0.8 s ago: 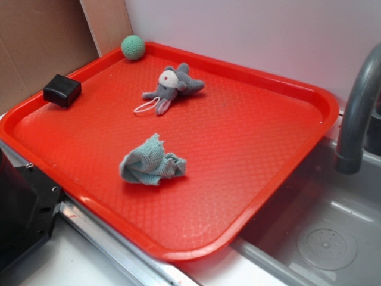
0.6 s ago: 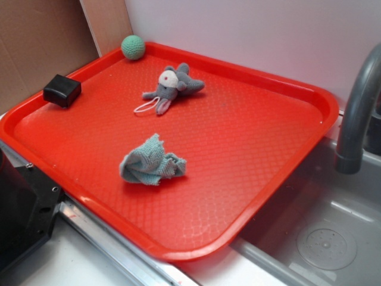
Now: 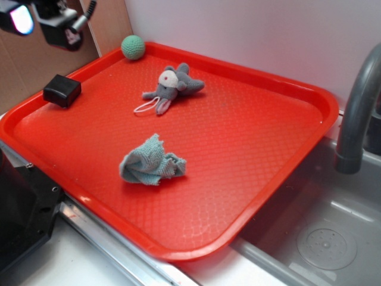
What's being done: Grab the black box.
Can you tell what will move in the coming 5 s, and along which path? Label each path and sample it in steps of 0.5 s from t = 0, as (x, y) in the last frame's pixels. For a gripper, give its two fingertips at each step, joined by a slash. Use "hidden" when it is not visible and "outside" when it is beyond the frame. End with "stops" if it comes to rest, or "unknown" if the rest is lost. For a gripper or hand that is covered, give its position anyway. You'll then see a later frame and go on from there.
black box: (62, 91) (62, 91) (62, 91) (62, 92) (62, 93) (62, 94) (63, 94) (63, 94) (63, 94) (60, 100) (60, 101)
robot's right gripper: (27, 35)/(67, 46) (50, 76)/(88, 86) (56, 82)/(95, 88) (55, 90)/(92, 99) (53, 87)/(90, 96) (53, 86)/(89, 97) (50, 84)/(86, 95) (56, 86)/(84, 97) (61, 89)/(82, 97) (64, 89)/(80, 95) (80, 33)/(89, 35)

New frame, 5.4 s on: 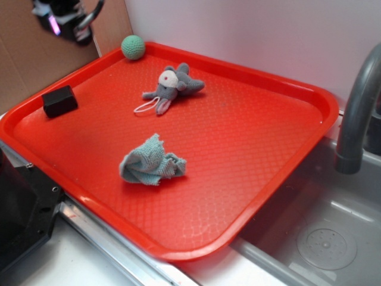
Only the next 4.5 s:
black box: (60, 101) (60, 101) (60, 101) (60, 101) (62, 99) (64, 98) (63, 98) (63, 98) (64, 95) (65, 91)
robot's right gripper: (60, 35)/(76, 41) (42, 60)/(72, 73) (35, 89)/(77, 96) (38, 91)/(68, 101) (68, 91)/(80, 111) (69, 90)/(74, 114) (54, 65)/(60, 93) (59, 77)/(62, 106) (82, 84)/(77, 114) (84, 89)/(81, 113)

